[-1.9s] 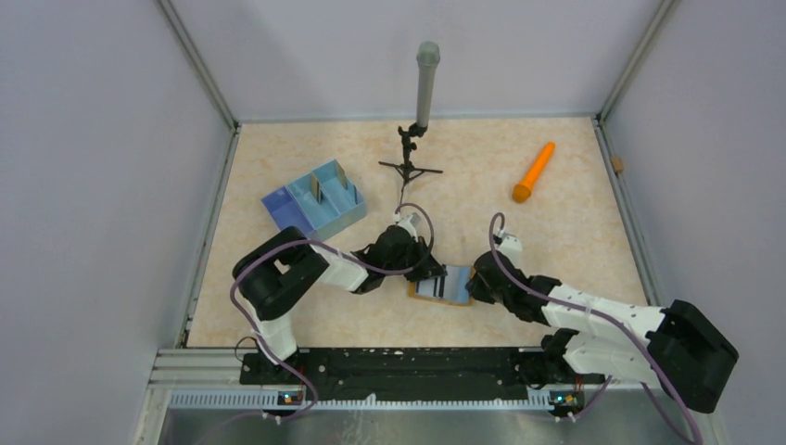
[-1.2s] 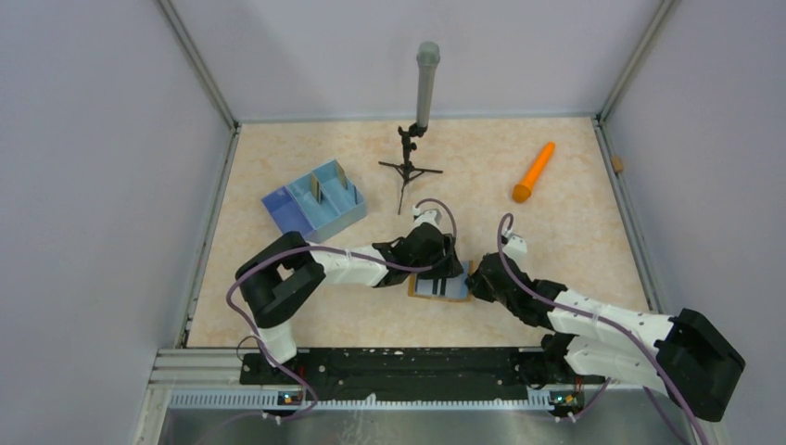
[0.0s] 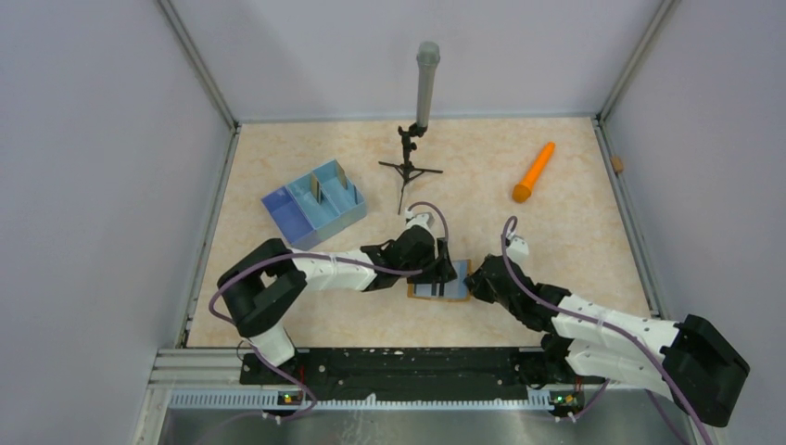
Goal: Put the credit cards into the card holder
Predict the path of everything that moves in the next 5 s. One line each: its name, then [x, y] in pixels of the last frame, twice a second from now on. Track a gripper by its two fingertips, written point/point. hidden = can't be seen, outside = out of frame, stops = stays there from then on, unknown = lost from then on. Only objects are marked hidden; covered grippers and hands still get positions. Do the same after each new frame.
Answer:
tan card holder with blue sleeves: [438, 280] [438, 279] [440, 278] [434, 276] [426, 274] [423, 274] [422, 274] [418, 273] [413, 273] stops
robot's left gripper: [433, 276]/[455, 275] [443, 283]/[461, 283] [442, 283]/[460, 282] [435, 279]/[453, 277] [429, 277]/[445, 274] [429, 279]/[441, 275] [426, 279]/[438, 276] [420, 275]/[436, 271] [409, 276]/[424, 271] [403, 273]/[420, 268] [392, 273]/[411, 268]
robot's right gripper: [467, 279]/[468, 280] [466, 278]/[467, 279] [467, 277]/[467, 278] [457, 274]/[458, 274] [446, 270]/[449, 270] [442, 268]/[444, 269] [441, 269]/[442, 269] [439, 263]/[440, 263] [429, 265]/[430, 265] stops

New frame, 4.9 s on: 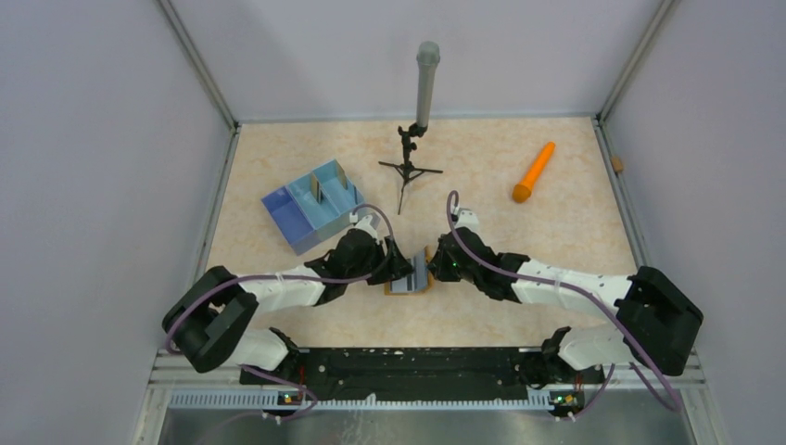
tan card holder with blue sleeves: [409, 273] [408, 273] [405, 274] [416, 274] [423, 274] stops
robot's left gripper: [395, 273]/[413, 268] [383, 276]/[403, 272] [387, 279]/[400, 276] [387, 279]/[400, 276] [386, 270]/[399, 267] [387, 273]/[407, 271] [393, 266]/[410, 264] [378, 252]/[394, 248] [333, 224]/[354, 215] [308, 201]/[327, 191] [303, 186]/[320, 178]
robot's right gripper: [429, 266]/[429, 266] [425, 266]/[426, 266] [416, 267]/[416, 267] [438, 267]/[439, 267] [454, 275]/[454, 275] [450, 274]/[461, 276] [447, 260]/[468, 262] [415, 255]/[423, 254] [428, 272]/[439, 271] [425, 270]/[444, 268] [420, 265]/[439, 262]

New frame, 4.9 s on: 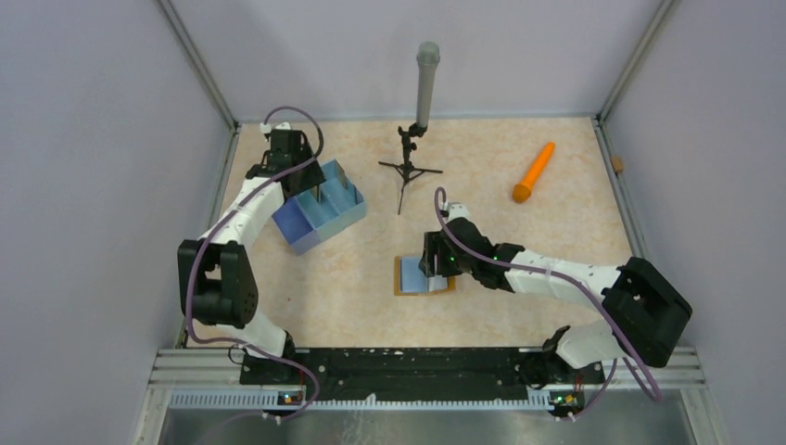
gold credit card: [317, 188] [317, 188] [316, 188] [315, 187] [314, 187] [347, 188] [391, 230] [415, 261] [416, 258] [426, 265] [437, 273]
robot's left gripper: [302, 186]/[320, 178] [305, 186]/[320, 179] [305, 185]/[315, 181] [308, 184]/[309, 183] [306, 181]/[306, 181] [311, 164]/[311, 164] [398, 246]/[398, 246] [407, 248]/[407, 248] [383, 249]/[404, 250] [389, 272]/[408, 268] [398, 273]/[415, 271]
robot's right gripper: [421, 265]/[440, 262] [418, 265]/[436, 262] [417, 266]/[435, 263] [418, 266]/[435, 263] [420, 262]/[439, 259] [423, 230]/[446, 222] [423, 246]/[435, 229] [422, 266]/[422, 264] [417, 261]/[417, 261] [425, 268]/[425, 268] [433, 275]/[433, 275]

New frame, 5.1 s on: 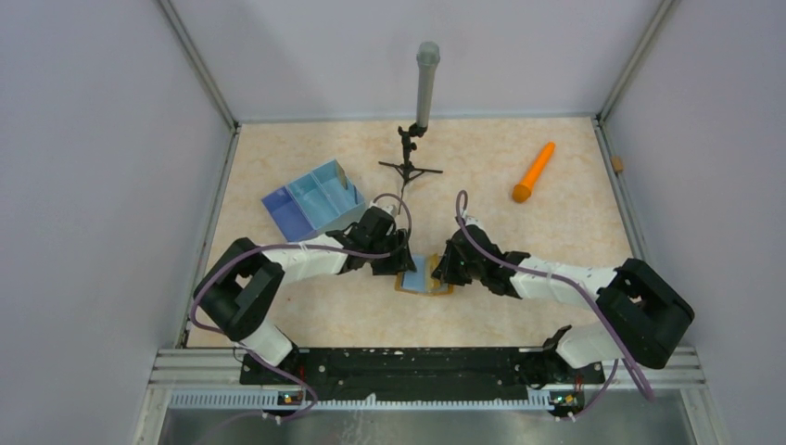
tan card holder with blue sleeves: [425, 274] [427, 275] [427, 275] [430, 276] [434, 277] [438, 278] [443, 279] [441, 278] [438, 277] [435, 276] [431, 273]
robot's left gripper: [399, 272]/[415, 270] [400, 270]/[410, 269] [402, 270]/[409, 270] [402, 271]/[408, 270] [405, 276]/[410, 275] [407, 280]/[412, 279] [409, 282]/[415, 281] [414, 289]/[416, 289] [416, 290]/[416, 290] [416, 286]/[416, 286] [413, 283]/[413, 283]
robot's right gripper: [433, 274]/[433, 275] [440, 280]/[440, 280] [433, 277]/[433, 277] [429, 277]/[430, 278] [428, 273]/[440, 278] [426, 273]/[444, 278] [431, 274]/[448, 279] [429, 269]/[441, 273] [419, 273]/[445, 274] [418, 276]/[441, 270] [417, 281]/[436, 271]

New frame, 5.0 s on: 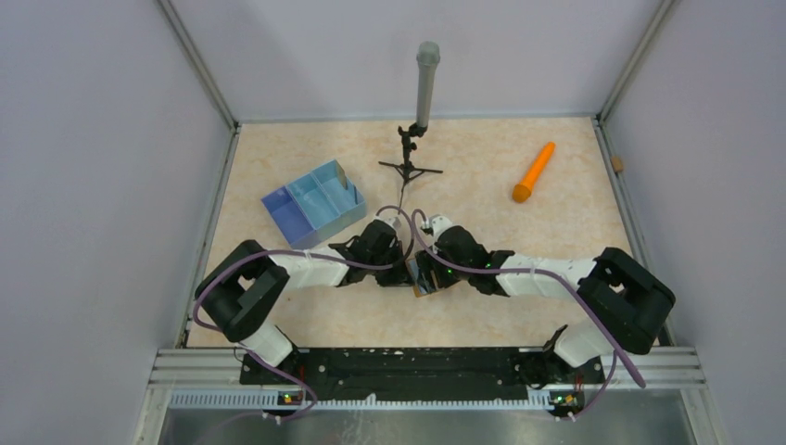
robot's left gripper: [412, 281]/[412, 281] [410, 278]/[410, 278] [405, 271]/[405, 271] [401, 270]/[405, 269] [396, 275]/[407, 273] [404, 276]/[414, 273] [409, 278]/[414, 276] [413, 271]/[417, 270] [425, 254]/[429, 253] [436, 254]/[441, 252] [433, 252]/[445, 249]
robot's right gripper: [418, 282]/[436, 272] [417, 284]/[434, 272] [415, 276]/[439, 263] [440, 274]/[468, 269] [460, 284]/[477, 284] [465, 278]/[470, 278] [460, 272]/[464, 273] [456, 271]/[460, 272] [454, 272]/[458, 272] [452, 274]/[468, 277] [460, 274]/[485, 276]

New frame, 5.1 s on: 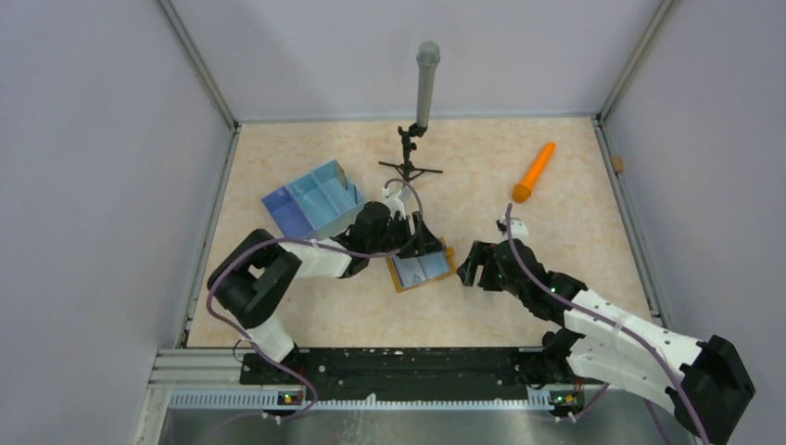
robot's left gripper: [431, 249]/[445, 247] [349, 213]/[376, 205] [276, 221]/[311, 212] [270, 224]/[306, 215] [271, 225]/[306, 216] [271, 225]/[307, 216] [273, 225]/[308, 216] stops
robot's right gripper: [459, 269]/[483, 271] [422, 218]/[446, 213] [380, 197]/[396, 192] [360, 189]/[371, 184] [357, 194]/[364, 190] stops

